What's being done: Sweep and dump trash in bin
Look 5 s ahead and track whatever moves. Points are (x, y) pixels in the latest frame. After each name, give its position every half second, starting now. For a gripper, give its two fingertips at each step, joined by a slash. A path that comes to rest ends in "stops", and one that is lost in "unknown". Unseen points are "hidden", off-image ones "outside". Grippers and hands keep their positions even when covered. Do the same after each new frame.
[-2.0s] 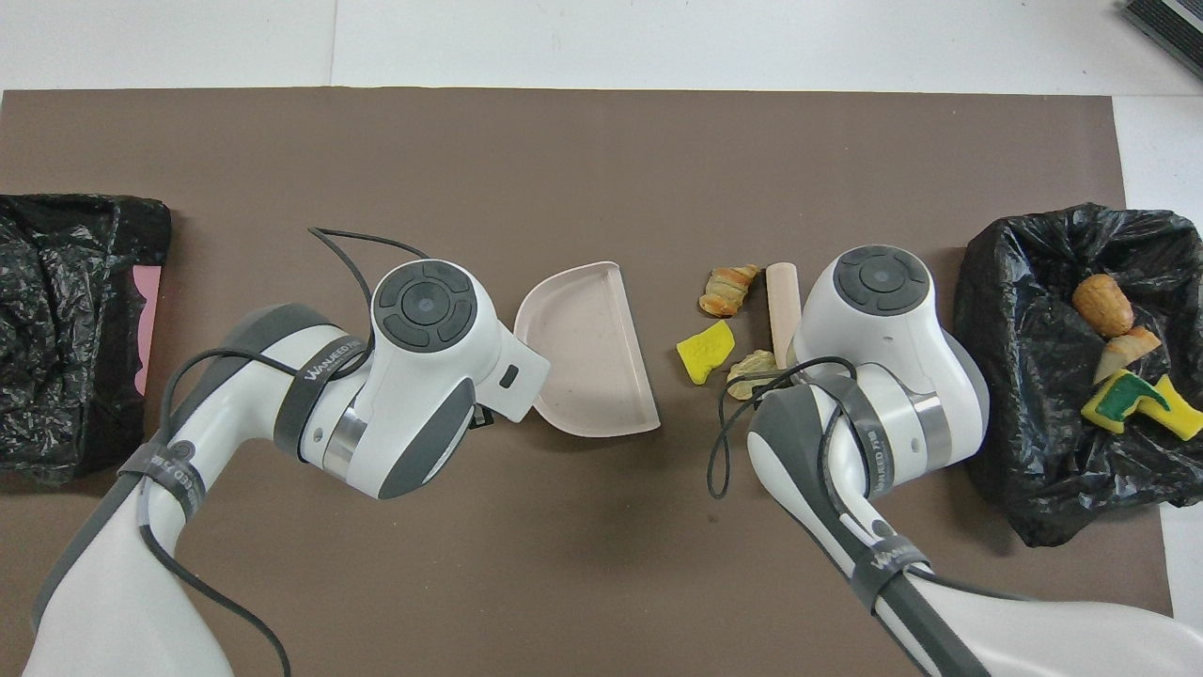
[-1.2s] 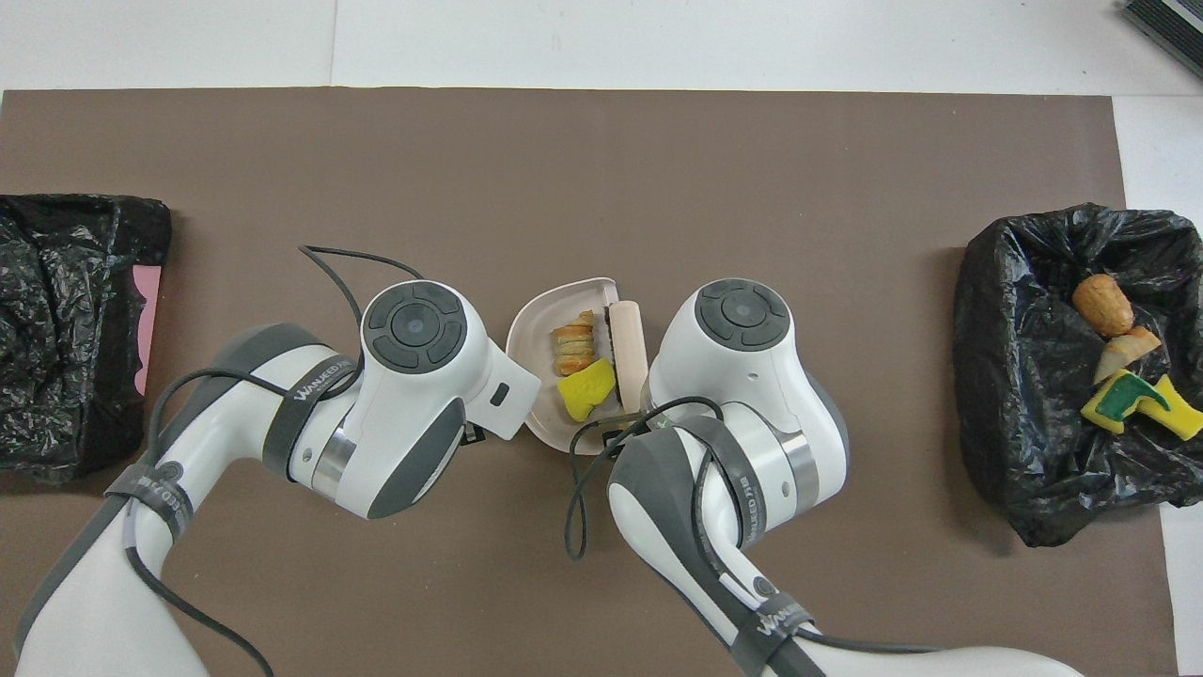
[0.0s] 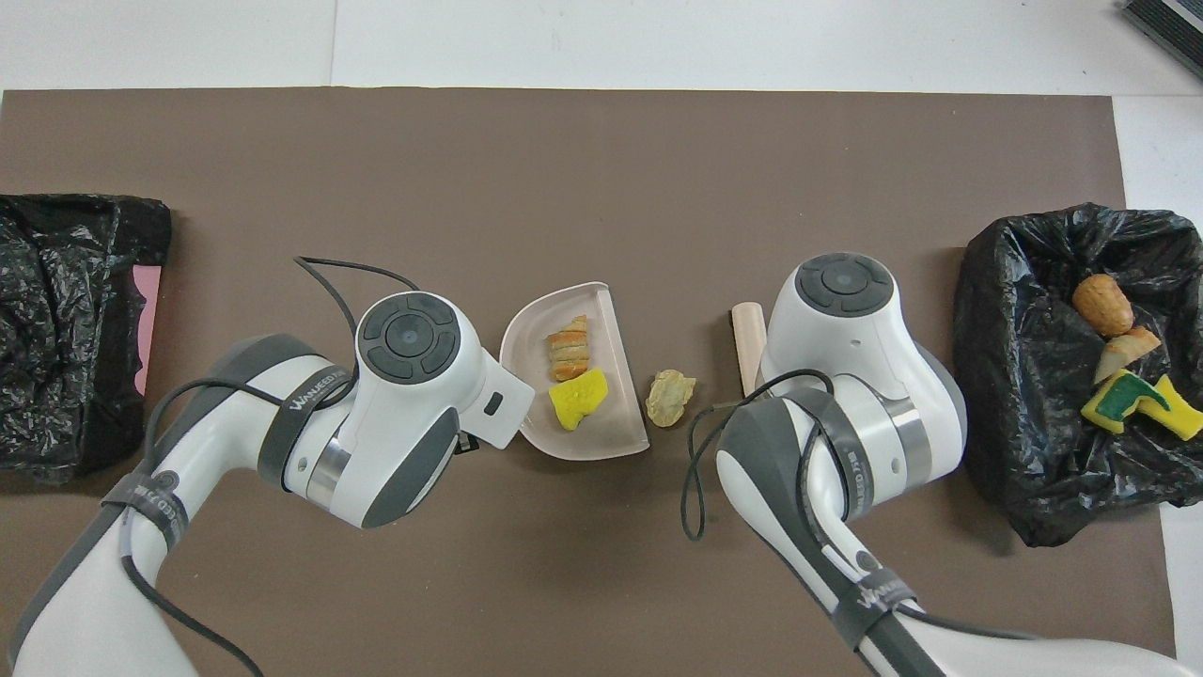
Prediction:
beige dustpan: (556, 376) (554, 391) (546, 393) (515, 380) (513, 391) (514, 403) (502, 387) (393, 335) (174, 310) (37, 291) (0, 317)
beige hand brush: (761, 416) (681, 459) (652, 455) (684, 461) (641, 471) (587, 483) (592, 495) (596, 524) (554, 549) (542, 553) (541, 553)
striped croissant piece: (568, 350) (566, 363) (560, 365) (530, 352) (530, 362) (533, 373) (523, 357) (417, 307) (200, 282) hidden hidden
yellow sponge piece: (577, 397) (574, 412) (547, 423) (511, 408) (511, 419) (512, 431) (500, 418) (390, 370) (183, 353) hidden hidden
pale bread piece: (669, 397) (638, 409) (609, 421) (603, 404) (582, 409) (556, 420) (554, 412) (452, 365) (247, 340) (80, 317) hidden
robot's left gripper: (461, 410)/(455, 387) (458, 425)/(453, 402) (453, 427)/(447, 405) (416, 411)/(411, 389) (419, 429)/(416, 407) (419, 431)/(415, 408) (405, 414)/(401, 391) (274, 365)/(270, 339) (44, 370)/(33, 344) outside outside
robot's right gripper: (782, 458)/(762, 460) (694, 507)/(675, 508) (660, 509)/(640, 510) (702, 512)/(681, 513) (663, 515)/(643, 516) (601, 539)/(581, 542) (618, 557)/(596, 561) (608, 592)/(586, 593) (559, 613)/(539, 615) (568, 586)/(523, 589) (656, 480)/(578, 483)

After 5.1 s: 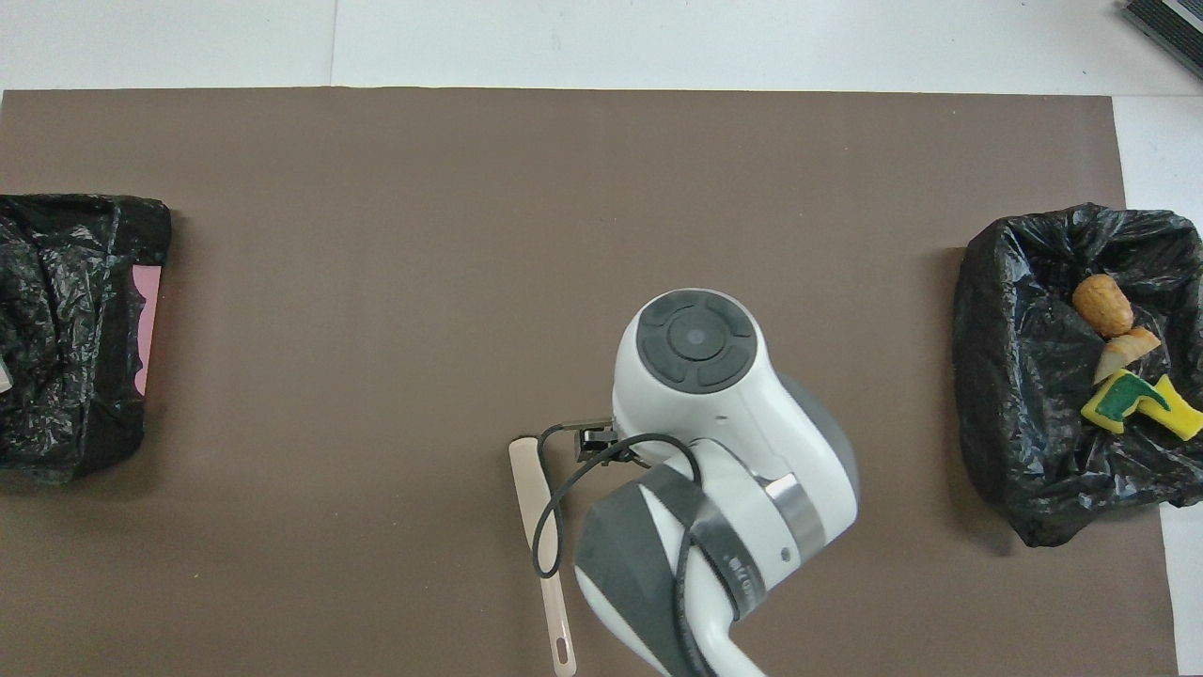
beige dustpan: (0, 329) hidden hidden hidden hidden (105, 298) (339, 282) (497, 280) (553, 287) (566, 290) (566, 290)
robot's left gripper: outside outside outside outside outside outside (269, 373)/(244, 362) (503, 360)/(479, 359) (572, 364)/(549, 364) (556, 339)/(483, 339) (359, 333)/(268, 316)
robot's right gripper: (684, 455)/(604, 460) (807, 373)/(723, 385) (958, 304)/(870, 311) (1070, 287)/(976, 287) (1110, 310)/(1009, 309) (1083, 321)/(984, 321) (1082, 328)/(981, 330) (1093, 328)/(992, 329) stops

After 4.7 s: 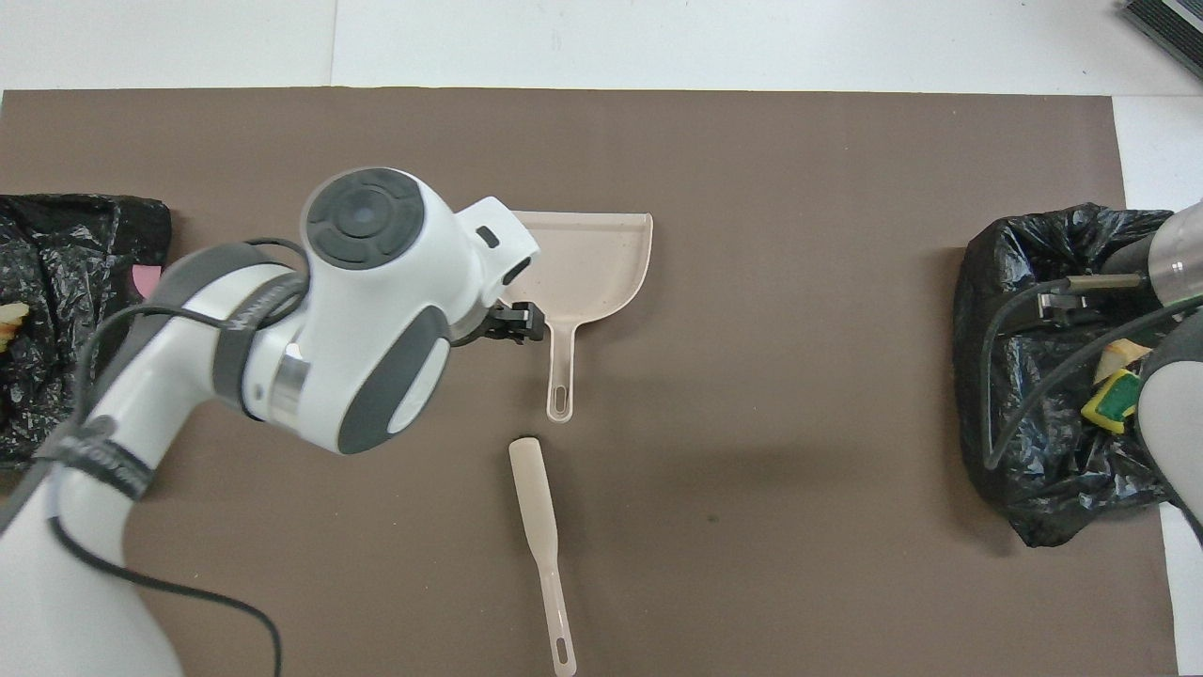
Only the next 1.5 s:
robot's left gripper: (513, 331)/(436, 326) (289, 340)/(193, 318) (68, 344)/outside (62, 328)/outside

